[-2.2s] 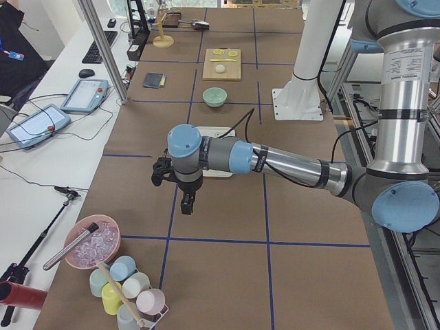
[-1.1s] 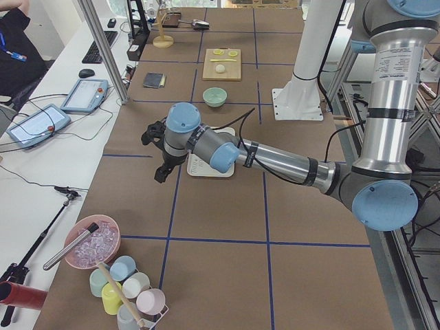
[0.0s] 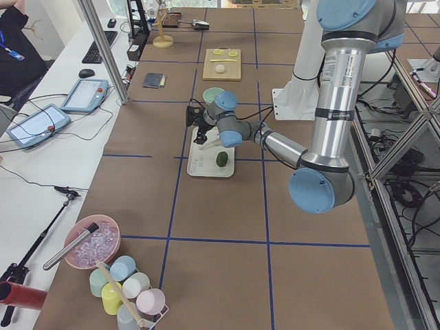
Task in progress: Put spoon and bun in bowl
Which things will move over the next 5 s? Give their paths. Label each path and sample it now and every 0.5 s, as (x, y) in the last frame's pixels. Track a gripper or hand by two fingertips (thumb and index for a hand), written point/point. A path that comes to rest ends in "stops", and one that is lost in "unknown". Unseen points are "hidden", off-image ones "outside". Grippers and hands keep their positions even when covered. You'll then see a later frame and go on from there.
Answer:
white spoon: (214, 144) (214, 144) (214, 144) (214, 144) (214, 144) (212, 130) (210, 113) (211, 104) (212, 99) stops
robot's left gripper: (194, 143)/(195, 126) (205, 142)/(202, 132) (204, 146)/(203, 137) (208, 148)/(207, 139) (207, 146)/(207, 143) (207, 136)/(207, 134) (205, 112)/(204, 110) (207, 101)/(206, 99) (210, 100)/(209, 98) (210, 101)/(208, 99) (211, 101)/(207, 95)

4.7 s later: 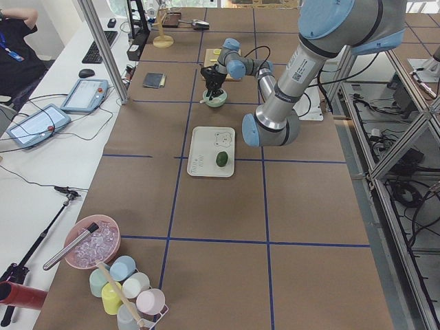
white round bun: hidden hidden hidden hidden hidden hidden (220, 68) (219, 68) (218, 68) (217, 71) (216, 78)
person's hand: outside outside outside (14, 16)/(13, 10) (15, 16)/(13, 10) (15, 15)/(14, 10) (16, 16)/(15, 10) (11, 17)/(10, 11) (4, 18)/(4, 12) (2, 17)/(1, 11) (5, 14)/(2, 9)
robot's left gripper: (210, 100)/(208, 98) (213, 101)/(209, 90) (205, 103)/(207, 93) (186, 109)/(194, 99) (160, 142)/(173, 129) (154, 194)/(168, 176) (171, 215)/(183, 194) (172, 212)/(185, 191) stops
robot's right gripper: (212, 1)/outside (211, 1)/outside (209, 7)/(207, 2) (208, 28)/(208, 23) (213, 46)/(213, 40) (218, 57)/(217, 49) (223, 67)/(222, 59) (222, 72)/(222, 64) (221, 71)/(220, 67) (215, 67)/(215, 66) (213, 72)/(213, 71)

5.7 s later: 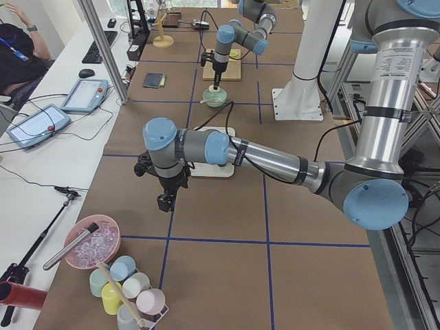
white round bun: (214, 89) (216, 92) (218, 96) stops
person's hand: (10, 10)/(5, 5) (10, 11)/(6, 7) (11, 13)/(8, 10) (12, 14)/(9, 12) (13, 16)/(9, 13) (13, 17)/(10, 15) (16, 20)/(12, 17) (19, 23)/(15, 18) (21, 26)/(18, 20) (24, 28)/(21, 22) (23, 33)/(19, 29)
robot's left gripper: (171, 210)/(185, 189) (172, 209)/(185, 188) (172, 209)/(185, 188) (174, 213)/(186, 191) (180, 219)/(191, 197) (185, 218)/(197, 196) (188, 219)/(200, 197) stops
robot's right gripper: (214, 89)/(215, 88) (212, 93)/(214, 84) (211, 91)/(212, 81) (198, 68)/(199, 59) (194, 31)/(191, 23) (209, 19)/(208, 11) (217, 14)/(217, 8) (219, 11)/(218, 4) (222, 7)/(221, 1) stops

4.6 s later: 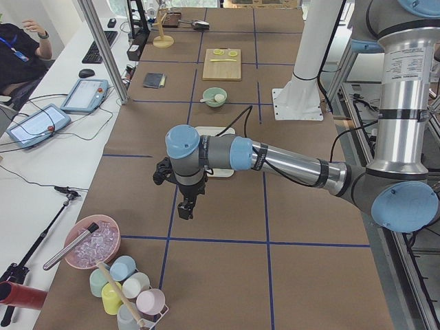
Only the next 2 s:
person's hand: (25, 28)/(22, 23) (22, 34)/(19, 30) (19, 34)/(16, 30) (16, 30)/(13, 25) (14, 26)/(10, 21)

